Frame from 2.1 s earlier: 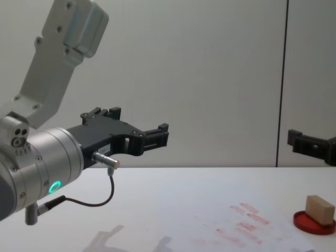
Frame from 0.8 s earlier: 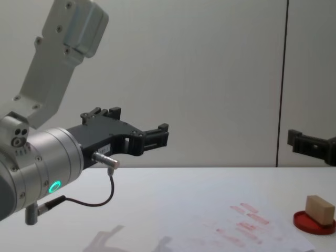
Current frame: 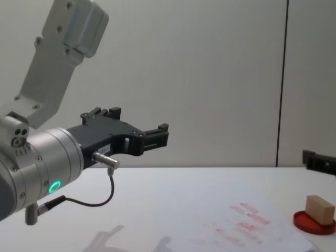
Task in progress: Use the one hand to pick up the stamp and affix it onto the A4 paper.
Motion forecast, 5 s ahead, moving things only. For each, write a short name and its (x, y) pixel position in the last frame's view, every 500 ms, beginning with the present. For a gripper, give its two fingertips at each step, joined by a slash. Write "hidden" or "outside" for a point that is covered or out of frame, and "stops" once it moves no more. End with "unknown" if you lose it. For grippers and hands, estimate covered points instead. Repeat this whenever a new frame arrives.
wooden block stamp: (320, 211) (320, 211) (320, 211) (320, 211) (320, 211) (321, 212) (324, 215) (324, 216) (316, 201) (293, 164) (263, 180)
robot's right gripper: (303, 158)/outside (312, 178)/outside (314, 177)/outside (307, 187)/outside (300, 200)/(332, 198) (310, 203)/(322, 202) (316, 210)/(326, 209) (315, 216)/(325, 215) (308, 193)/(317, 191) (282, 151)/(292, 149) (247, 173)/(256, 170)

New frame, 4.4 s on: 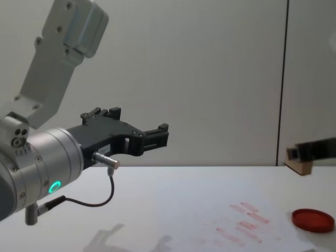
wooden block stamp: (299, 161) (269, 177) (239, 193) (222, 204) (218, 207) (217, 207) (213, 199) (227, 179) (246, 156) (265, 153) (286, 177)
white A4 paper with red marks: (222, 216) (222, 216) (222, 216) (221, 217) (219, 218) (217, 218) (213, 211) stops
robot's right gripper: (289, 154)/(298, 152) (255, 165)/(264, 163) (225, 190)/(233, 188) (212, 200)/(220, 198) (210, 207)/(218, 204) (209, 210)/(217, 207) (206, 198)/(214, 195) (200, 149)/(208, 147) (222, 126)/(231, 124) (265, 147)/(274, 146) (278, 172)/(287, 170)

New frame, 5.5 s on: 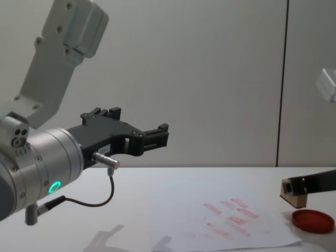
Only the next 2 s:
wooden block stamp: (293, 194) (303, 200) (311, 205) (312, 208) (312, 210)
robot's right gripper: (285, 188)/(294, 186) (293, 194)/(302, 193) (302, 199)/(312, 197) (292, 193)/(321, 188) (285, 163)/(328, 153)

